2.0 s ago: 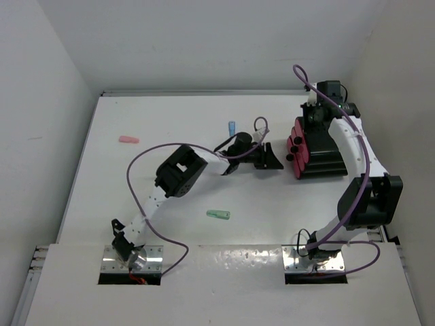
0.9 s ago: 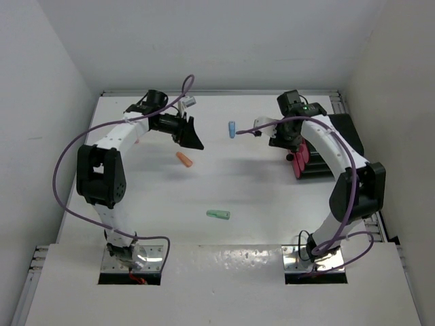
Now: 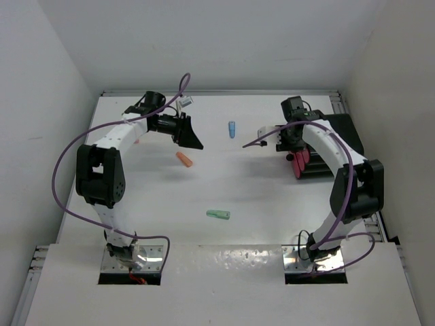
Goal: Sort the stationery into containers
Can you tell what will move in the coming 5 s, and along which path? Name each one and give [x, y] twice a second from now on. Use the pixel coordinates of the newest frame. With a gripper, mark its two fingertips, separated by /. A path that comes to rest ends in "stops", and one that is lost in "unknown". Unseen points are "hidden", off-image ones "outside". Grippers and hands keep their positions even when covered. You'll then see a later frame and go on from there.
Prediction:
blue highlighter: [232, 130] [232, 130] [232, 130] [232, 130] [232, 130] [232, 130] [232, 130] [232, 130] [233, 130] [230, 128] [270, 93]
pink drawer with black knob: [319, 139] [317, 139] [307, 141] [300, 142] [294, 143] stops
robot's left gripper: [199, 142]/[203, 147] [197, 141]/[201, 145] [195, 139]/[200, 142] [187, 135]/[196, 137] [178, 133]/[190, 134] [156, 131]/[171, 135] [141, 137]/[156, 138] [139, 142]/[152, 142] [139, 144]/[152, 143] [139, 146]/[151, 146] [159, 148]/[171, 154]
robot's right gripper: [298, 147]/[297, 137] [295, 144]/[295, 138] [280, 146]/[279, 140] [270, 148]/[269, 141] [269, 153]/[269, 140] [239, 129]/[245, 120] [221, 130]/[228, 128] [229, 125]/[237, 124] [230, 130]/[238, 129] [226, 131]/[229, 131] [269, 99]/[273, 98]

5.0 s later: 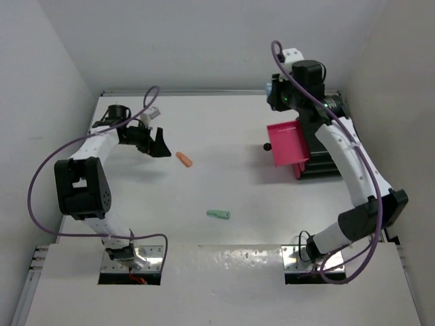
blue highlighter: [269, 90] [281, 140] [276, 148] stops
orange highlighter: [184, 160] [184, 160] [184, 160] [186, 160] [193, 154] [204, 141] [218, 136] [221, 142] [228, 142] [237, 139] [277, 137]
robot's left gripper: [159, 148]/[171, 154] [163, 141]/[181, 146] [166, 152]/[187, 152] [179, 161]/[196, 162] [183, 158]/[189, 158] [202, 143]/[207, 143] [219, 134]/[221, 135] [223, 140]/[226, 143] [223, 139]/[226, 142] [212, 134]/[223, 143] [176, 130]/[187, 136]
robot's right gripper: [269, 99]/[273, 98] [283, 138]/[287, 137] [282, 141]/[294, 139] [280, 137]/[292, 135] [274, 138]/[286, 136] [254, 134]/[265, 131] [234, 126]/[244, 126] [227, 127]/[236, 127] [224, 135]/[228, 135] [243, 130]/[244, 130] [279, 132]/[279, 132]

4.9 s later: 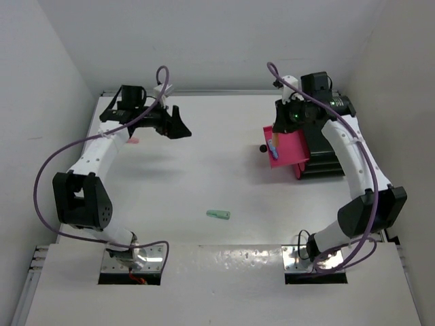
orange highlighter: [275, 136] [291, 145] [279, 147] stops
pink highlighter: [129, 140] [129, 140] [129, 140] [129, 140] [129, 141] [130, 148] [166, 148] [205, 133] [212, 136] [216, 138] [230, 135]
robot's left gripper: [181, 127]/[192, 134] [144, 134]/[158, 139] [119, 134]/[128, 143] [122, 132]/[129, 144] [130, 135]/[136, 147] [133, 147]/[135, 151] [167, 146]/[170, 150] [206, 128]/[211, 131] [215, 130]/[220, 132] [217, 131]/[221, 134] [208, 127]/[224, 138]
robot's right gripper: [275, 129]/[276, 128] [286, 138]/[289, 137] [278, 138]/[287, 132] [260, 133]/[270, 126] [260, 135]/[270, 128] [261, 135]/[271, 127] [252, 130]/[265, 126] [234, 109]/[244, 112] [222, 120]/[230, 122] [220, 128]/[225, 130] [233, 125]/[234, 126]

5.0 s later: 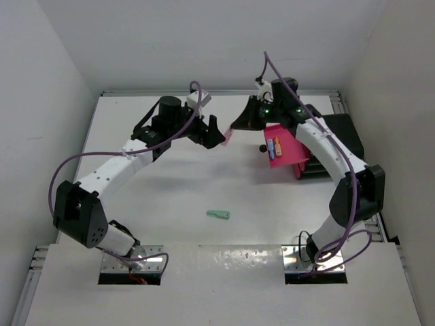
pink highlighter: [228, 135] [275, 135] [295, 140] [284, 147] stops
robot's left gripper: [208, 127]/[224, 138] [205, 146]/[214, 167] [212, 175]/[215, 195] [208, 184]/[211, 205] [213, 194]/[214, 214] [219, 198]/[218, 217] [226, 204]/[221, 224] [226, 213]/[224, 219] [226, 187]/[225, 194] [237, 169]/[237, 176] [236, 164]/[236, 171]
robot's right gripper: [233, 125]/[234, 126] [285, 119]/[286, 119] [293, 134]/[294, 134] [284, 138]/[293, 133] [280, 126]/[291, 121] [281, 133]/[292, 130] [281, 134]/[293, 131] [281, 137]/[292, 134] [271, 148]/[278, 147] [251, 155]/[256, 156] [244, 163]/[249, 163]

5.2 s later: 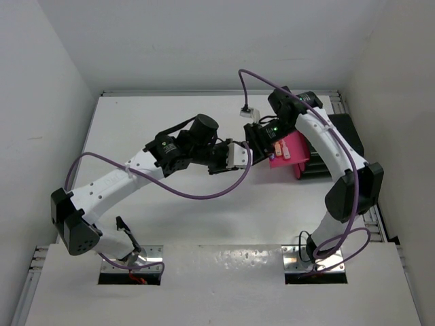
blue highlighter: [271, 149] [271, 149] [271, 149] [271, 149] [271, 149] [271, 149] [271, 149] [271, 149] [272, 149] [274, 149] [284, 145]
orange highlighter: [278, 147] [278, 147] [278, 147] [278, 147] [278, 147] [278, 147] [278, 147] [278, 147] [279, 147] [281, 146] [291, 144]
pink highlighter: [285, 149] [285, 149] [285, 149] [285, 149] [285, 149] [285, 149] [285, 149] [285, 149] [286, 149] [289, 149] [298, 147]
green highlighter: hidden [257, 149] hidden hidden hidden [292, 147] [292, 147] [292, 147] [293, 147] [296, 147] [304, 145]
pink drawer with black knob: [287, 144] [287, 144] [287, 144] [287, 144] [287, 144] [287, 144] [287, 144] [287, 144] [287, 144] [290, 143] [299, 141]
robot's left gripper: [237, 161]/[237, 169] [232, 146]/[235, 173] [195, 136]/[209, 153] [193, 140]/[208, 154] [191, 140]/[206, 153] [195, 140]/[209, 153] [223, 150]/[236, 161] [235, 152]/[252, 157] [246, 156]/[263, 159] [254, 154]/[271, 156] [265, 149]/[281, 152]
robot's right gripper: [241, 166]/[245, 166] [245, 165]/[247, 165] [287, 140]/[289, 139] [296, 135]/[298, 133] [297, 142]/[301, 136] [291, 138]/[298, 129] [314, 121]/[314, 121] [329, 130]/[329, 130] [328, 138]/[328, 138] [326, 144]/[326, 144] [321, 144]/[322, 144]

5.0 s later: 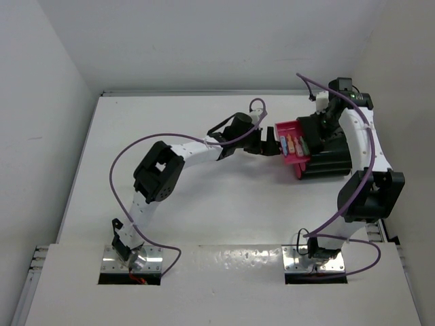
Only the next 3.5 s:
blue highlighter: [284, 145] [293, 143] [298, 141] hidden hidden hidden hidden hidden
pink drawer with black knob: [299, 141] [307, 140] [312, 139] [314, 139] [316, 139] stops
robot's left gripper: [264, 149]/[280, 152] [275, 147]/[290, 151] [282, 146]/[297, 151] [284, 148]/[298, 153] [289, 145]/[302, 150] [291, 148]/[304, 153] [290, 148]/[303, 153] [256, 134]/[271, 139]
robot's right gripper: [322, 144]/[322, 144] [318, 144]/[319, 144] [316, 145]/[316, 145] [313, 145]/[313, 145] [312, 146]/[313, 146] [311, 146]/[312, 146] [310, 147]/[311, 147] [311, 141]/[316, 140]

